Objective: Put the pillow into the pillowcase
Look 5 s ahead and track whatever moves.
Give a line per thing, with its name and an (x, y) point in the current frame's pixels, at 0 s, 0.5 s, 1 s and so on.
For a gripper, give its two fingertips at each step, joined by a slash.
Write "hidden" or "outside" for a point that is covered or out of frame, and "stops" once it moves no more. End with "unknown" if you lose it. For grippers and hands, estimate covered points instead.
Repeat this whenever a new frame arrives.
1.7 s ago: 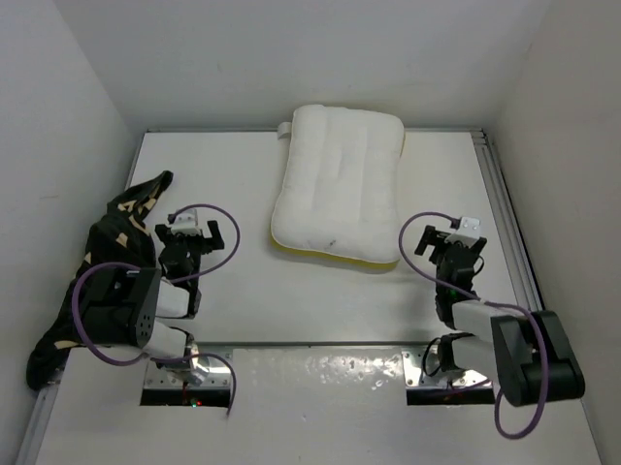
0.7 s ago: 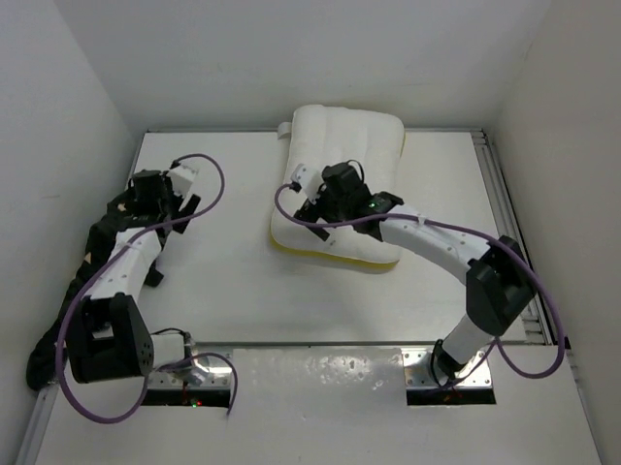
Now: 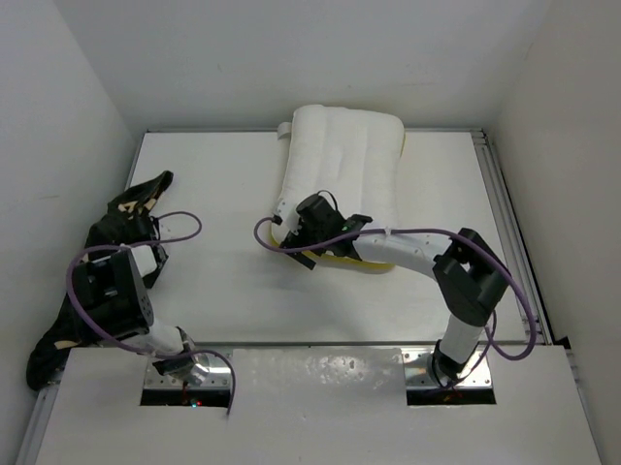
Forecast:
white pillow with yellow edge: (339, 186) (350, 191) (357, 195) stops
black flower-patterned pillowcase: (100, 271) (184, 220) (254, 188) (284, 198) (282, 195) (295, 185) (313, 193) (313, 195) (304, 180) (273, 152) (250, 146)
left gripper: (122, 260)/(147, 285) (206, 186)/(219, 200) (265, 141)/(270, 146) (269, 157)/(274, 161) (266, 153)/(271, 157) (236, 144)/(254, 147) (264, 179)/(291, 184) (306, 208)/(319, 215) (255, 139)/(260, 144) (177, 57)/(181, 63) (157, 66)/(161, 72)
right gripper: (311, 268)/(283, 245) (340, 246)/(320, 225) (358, 225)/(342, 206) (347, 212)/(330, 197) (320, 220)/(316, 214) (375, 173)/(372, 168) (396, 157)/(394, 151) (395, 160)/(393, 154) (380, 150)/(378, 144) (338, 130)/(336, 124) (305, 109)/(303, 104)

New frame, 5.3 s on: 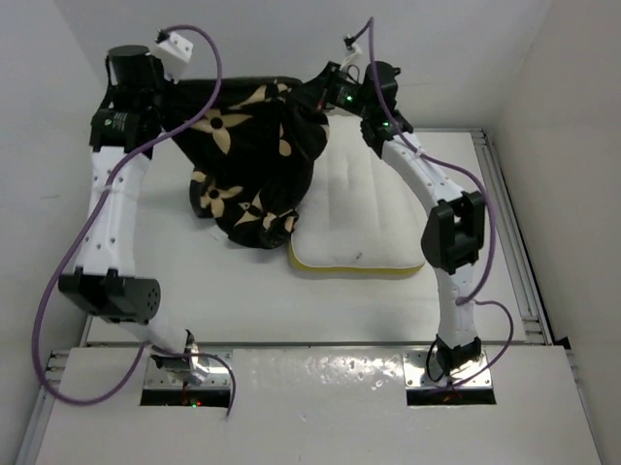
white pillow with yellow edge: (353, 195) (353, 195) (353, 195) (353, 195) (353, 195) (353, 195) (353, 195) (353, 195) (353, 195) (353, 195) (381, 184)
black flower-patterned pillowcase: (250, 155) (232, 142) (239, 176) (223, 231) (219, 236) (216, 235) (191, 226) (180, 223) (179, 223) (187, 221) (229, 225)
left gripper: (170, 93)/(174, 99) (149, 74)/(153, 80) (146, 143)/(150, 148) (157, 265)/(164, 280) (145, 164)/(157, 228) (184, 209)/(189, 212) (132, 198)/(137, 201) (141, 196)/(149, 204) (177, 226)/(183, 230) (185, 208)/(191, 211) (174, 199)/(180, 203)
right gripper: (300, 97)/(298, 91) (296, 93)/(294, 87) (299, 178)/(297, 172) (315, 276)/(336, 273) (332, 228)/(321, 216) (283, 235)/(273, 221) (295, 205)/(288, 197) (261, 222)/(255, 214) (238, 240)/(233, 228) (236, 252)/(233, 245) (327, 194)/(325, 189)

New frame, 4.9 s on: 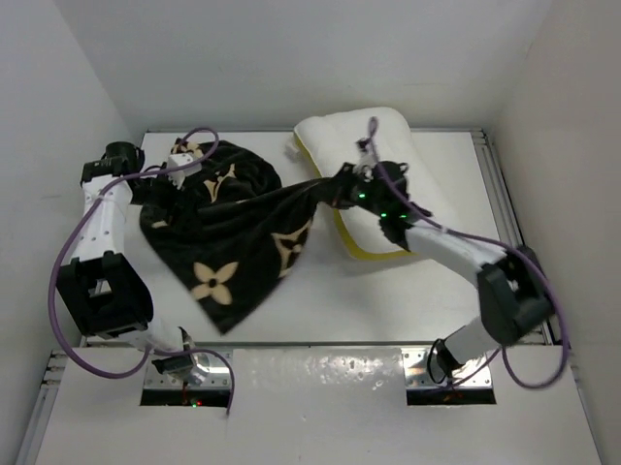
black flower-patterned pillowcase: (225, 225) (256, 226) (285, 225) (290, 225) (284, 228) (278, 229) (245, 226) (210, 201) (232, 207) (282, 209) (264, 224)
left gripper: (173, 200)/(179, 203) (185, 196)/(191, 199) (174, 177)/(176, 184) (189, 160)/(190, 184) (167, 192)/(171, 199) (148, 207)/(151, 211) (94, 188)/(97, 193) (28, 144)/(31, 150) (57, 160)/(60, 166) (163, 202)/(174, 204) (229, 167)/(260, 161)
right gripper: (321, 194)/(319, 188) (367, 199)/(365, 193) (416, 196)/(413, 190) (387, 191)/(377, 179) (325, 250)/(310, 233) (325, 294)/(317, 287) (342, 255)/(337, 249) (384, 160)/(382, 153) (375, 130)/(373, 123) (344, 100)/(340, 89) (304, 169)/(295, 142)

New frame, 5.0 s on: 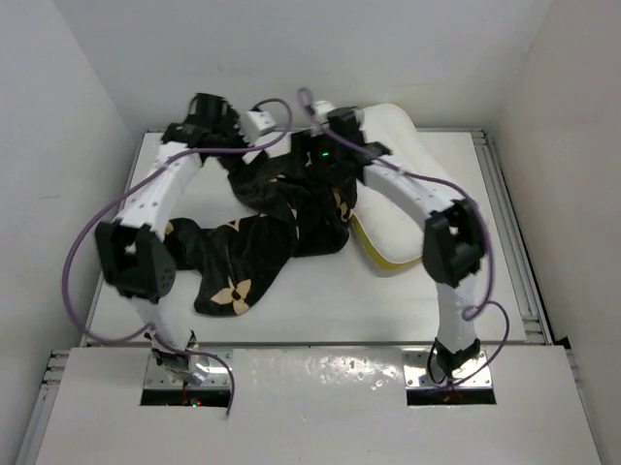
black flower-patterned pillowcase: (264, 225) (264, 228) (264, 228) (284, 121) (284, 157) (208, 216) (206, 222) (201, 221) (203, 223) (216, 230) (217, 237)
left gripper: (230, 167)/(262, 160) (270, 169)/(281, 170) (268, 165)/(273, 167) (186, 70)/(191, 75) (202, 134)/(207, 138) (115, 191)/(119, 194) (171, 163)/(177, 166) (233, 181)/(245, 184) (239, 187)/(244, 189) (191, 159)/(196, 161) (217, 163)/(233, 171)
right gripper: (303, 171)/(294, 143) (362, 176)/(344, 166) (353, 181)/(351, 175) (426, 84)/(424, 77) (357, 46)/(354, 39) (271, 133)/(260, 116) (332, 158)/(321, 141) (314, 228)/(308, 205) (313, 252)/(310, 246) (347, 272)/(345, 266) (358, 270)/(347, 260)

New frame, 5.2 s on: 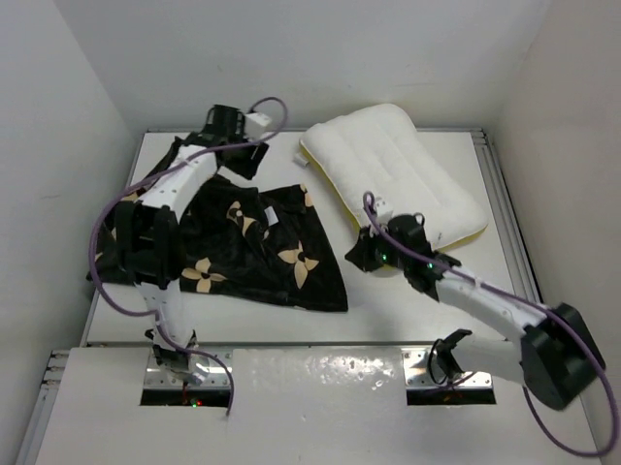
white pillow with yellow edge: (392, 185) (392, 185) (392, 185) (392, 185) (392, 185) (392, 185) (395, 189) (398, 220) (386, 244) (385, 244) (381, 245)
left gripper: (230, 167)/(251, 177) (257, 183)/(271, 189) (248, 184)/(257, 186) (237, 175)/(243, 177) (225, 168)/(231, 170) (226, 178)/(232, 180) (228, 178)/(234, 180) (229, 178)/(235, 179) (234, 179)/(240, 181) (241, 180)/(246, 182) (245, 181)/(251, 183)
right gripper: (360, 268)/(345, 257) (338, 254)/(330, 242) (320, 248)/(317, 221) (307, 234)/(305, 209) (307, 214)/(305, 206) (328, 190)/(323, 168) (344, 221)/(325, 197) (382, 247)/(373, 236) (379, 237)/(358, 222) (355, 157)/(333, 155) (337, 189)/(329, 186)

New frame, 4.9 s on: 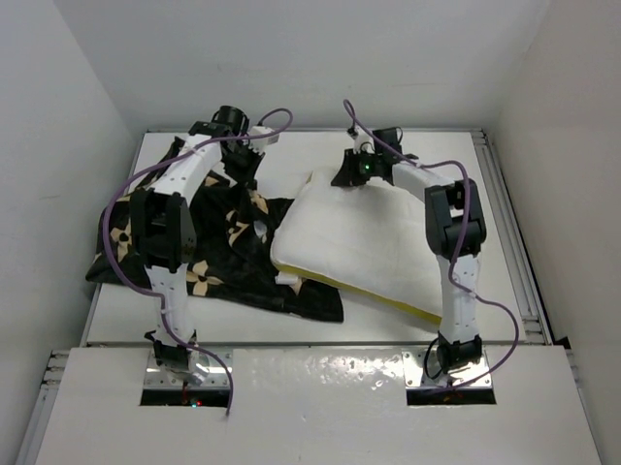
white pillow with yellow edge: (382, 244) (373, 253) (367, 259) (369, 260) (370, 263) (369, 264) (369, 269) (374, 281) (382, 277) (388, 271) (390, 271)
black flower-patterned pillowcase: (216, 244) (213, 244) (211, 243) (211, 243) (210, 245) (210, 249) (209, 248) (204, 241) (234, 223) (268, 212) (268, 212)
left gripper: (244, 181)/(249, 183) (258, 182)/(264, 184) (273, 189)/(279, 191) (280, 202)/(286, 204) (265, 196)/(270, 198) (241, 196)/(246, 197) (244, 196)/(250, 198) (258, 176)/(264, 178) (296, 175)/(302, 177) (312, 188)/(318, 190) (312, 193)/(318, 195)
right gripper: (340, 187)/(332, 184) (314, 201)/(308, 198) (297, 211)/(292, 207) (305, 212)/(295, 206) (327, 215)/(306, 205) (334, 219)/(319, 211) (322, 229)/(316, 226) (335, 233)/(329, 228) (348, 224)/(343, 220) (361, 214)/(355, 209) (361, 215)/(355, 210)

